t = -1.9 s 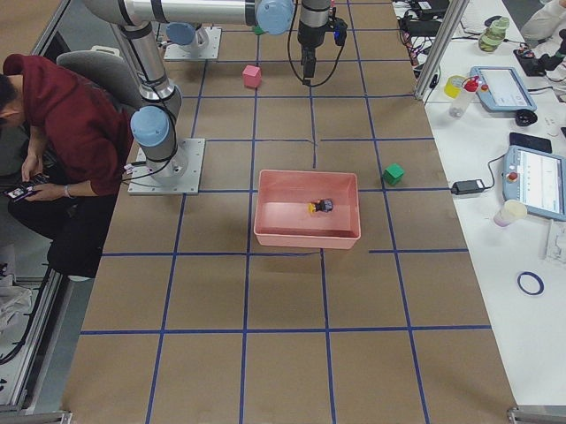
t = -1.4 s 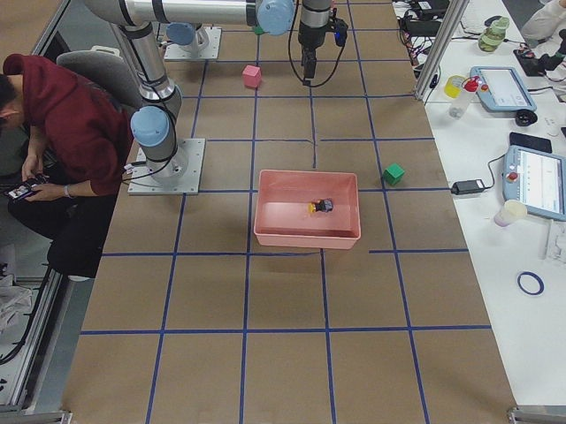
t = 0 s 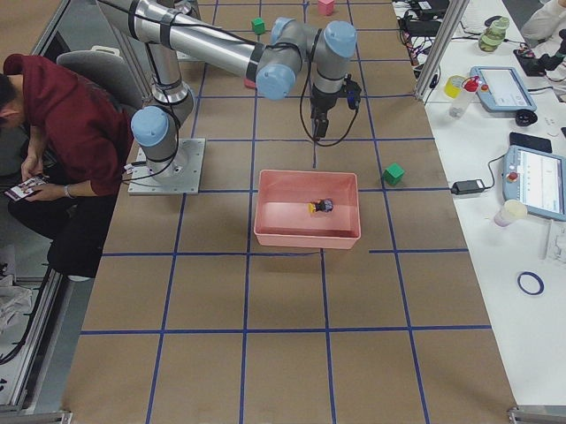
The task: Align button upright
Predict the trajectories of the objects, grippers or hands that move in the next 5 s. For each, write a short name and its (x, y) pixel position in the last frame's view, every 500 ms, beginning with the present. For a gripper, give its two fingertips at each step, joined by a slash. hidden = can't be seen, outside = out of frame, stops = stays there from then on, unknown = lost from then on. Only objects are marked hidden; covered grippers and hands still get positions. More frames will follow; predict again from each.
yellow-capped black push button: (321, 206) (321, 206) (321, 206) (321, 206) (321, 205) (329, 189) (346, 147) (348, 120) (343, 102) (338, 87) (335, 89)
robot's right gripper: (314, 118)/(315, 139) (319, 164)/(319, 186) (318, 183)/(316, 205) (313, 195)/(310, 217) (310, 203)/(309, 216) (316, 193)/(314, 202) (336, 152)/(336, 160) (341, 108)/(340, 115) (336, 94)/(334, 100) (330, 87)/(328, 93) (326, 86)/(324, 92)

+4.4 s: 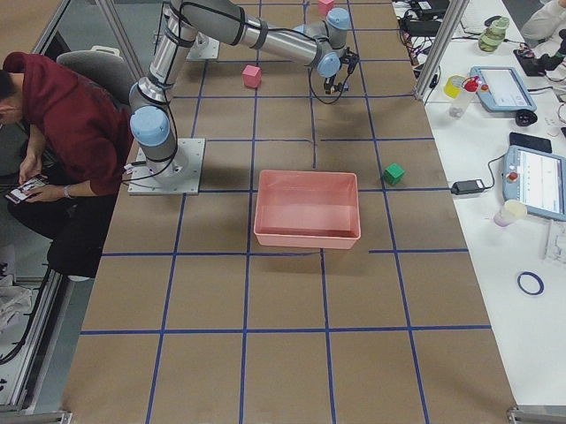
robot's left gripper: outside outside outside outside outside outside outside outside/(301, 3) (305, 19)/(307, 31) (318, 42)/(320, 54) (327, 58)/(330, 70)
robot's right gripper: (331, 87)/(328, 93) (326, 87)/(324, 92) (330, 74)/(326, 88) (332, 67)/(330, 83) (323, 70)/(321, 87) (309, 54)/(307, 72) (305, 53)/(304, 71) (305, 61)/(304, 77) stops

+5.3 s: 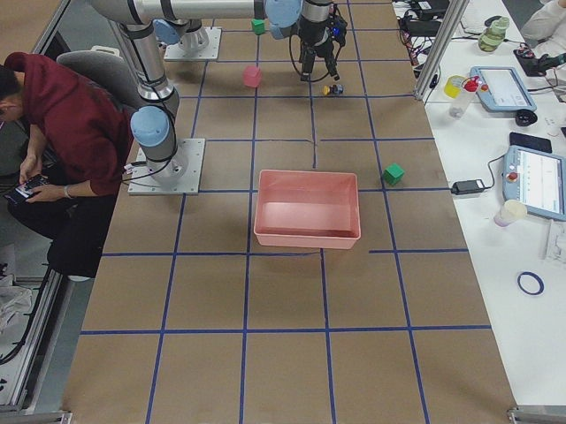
yellow-capped black push button: (333, 90) (333, 90) (333, 90) (333, 90) (333, 90) (333, 90) (332, 86) (332, 82) (328, 79) (317, 82) (314, 84)
robot's left gripper: (333, 64)/(335, 77) (338, 73)/(341, 86) (339, 78)/(342, 90) (333, 81)/(336, 94) (326, 84)/(330, 96) (323, 86)/(326, 98) (327, 86)/(328, 92) (330, 80)/(332, 86) (320, 76)/(321, 82) (311, 77)/(315, 83) (308, 79)/(313, 84)

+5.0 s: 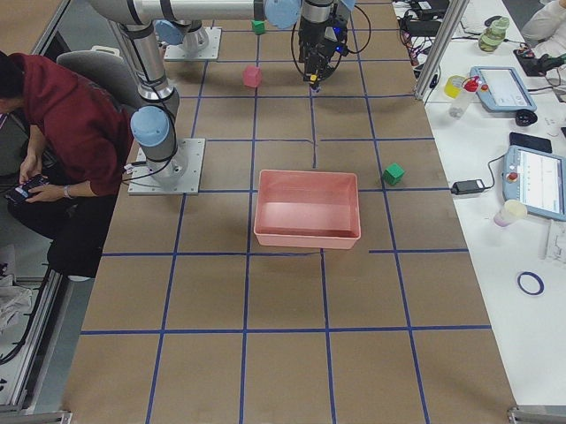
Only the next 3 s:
robot's left gripper: (308, 79)/(313, 83) (309, 84)/(315, 89) (309, 83)/(316, 88) (310, 54)/(323, 63) (301, 4)/(306, 15) outside outside

